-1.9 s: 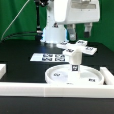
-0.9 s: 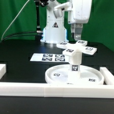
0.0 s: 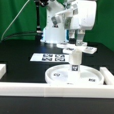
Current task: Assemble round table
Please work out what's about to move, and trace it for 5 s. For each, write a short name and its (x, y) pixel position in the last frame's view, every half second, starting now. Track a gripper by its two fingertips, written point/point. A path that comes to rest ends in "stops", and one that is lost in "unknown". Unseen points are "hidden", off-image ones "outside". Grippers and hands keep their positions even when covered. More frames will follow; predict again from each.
white cross-shaped table base: (76, 50) (77, 50) (77, 50) (76, 50) (76, 50) (76, 50) (76, 50) (76, 51) (76, 51) (74, 51) (72, 50)
white table leg: (75, 67) (75, 67) (75, 67) (75, 68) (75, 68) (75, 68) (75, 68) (75, 68) (75, 68) (73, 67) (72, 67)
white round tabletop: (74, 77) (75, 77) (75, 77) (74, 77) (74, 77) (74, 77) (74, 77) (74, 77) (74, 77) (73, 77) (72, 76)
gripper: (78, 45)/(72, 44) (79, 45)/(74, 43) (78, 45)/(75, 43) (80, 46)/(79, 44) (79, 46)/(78, 44) (77, 46)/(77, 44) (74, 47)/(74, 45) (76, 48)/(75, 46) (75, 49)/(75, 47) (75, 51)/(75, 48) (72, 51)/(73, 49)

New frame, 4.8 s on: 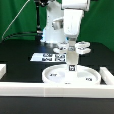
white cross-shaped table base: (72, 50) (73, 50) (75, 50) (75, 50) (76, 50) (76, 50) (76, 50) (76, 51) stops
white table leg: (72, 67) (72, 67) (75, 67) stops
white round tabletop: (71, 76) (72, 76) (74, 76) stops
gripper: (72, 51)/(73, 49) (70, 51)/(74, 49) (70, 50)/(80, 49) (69, 49)/(83, 50) (69, 49)/(83, 50) (70, 48)/(81, 49) (73, 49)/(80, 50) (77, 49)/(77, 50) (78, 48)/(76, 50) (79, 42)/(79, 43) (74, 43)/(86, 43)

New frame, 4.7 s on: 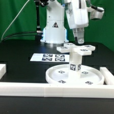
gripper: (78, 42)/(81, 43) (74, 43)/(88, 43) (69, 44)/(89, 42) (71, 43)/(91, 41) (71, 44)/(86, 42) (72, 46)/(82, 43) (72, 47)/(76, 44) (74, 49)/(79, 45) (75, 49)/(79, 47) (73, 49)/(77, 47) (71, 49)/(76, 47)

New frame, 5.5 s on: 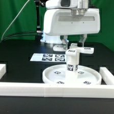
white cross-shaped table base: (73, 52) (75, 52) (76, 52) (77, 52) stops
white table leg: (72, 68) (74, 68) (75, 68) stops
white round tabletop: (72, 76) (74, 77) (75, 77) stops
gripper: (68, 49)/(79, 48) (70, 49)/(83, 49) (70, 48)/(83, 49) (71, 48)/(82, 48) (75, 49)/(81, 50) (77, 48)/(79, 50) (75, 40)/(81, 41) (71, 42)/(87, 43) (71, 43)/(90, 43) (71, 44)/(91, 43) (73, 47)/(89, 45)

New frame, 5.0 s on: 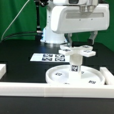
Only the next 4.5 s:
gripper: (73, 47)/(89, 45) (76, 48)/(84, 45) (77, 49)/(80, 45) (78, 50)/(78, 46) (77, 53)/(77, 48) (74, 54)/(75, 51) (71, 54)/(76, 51) (69, 53)/(80, 51) (70, 52)/(83, 52) (70, 52)/(83, 53)

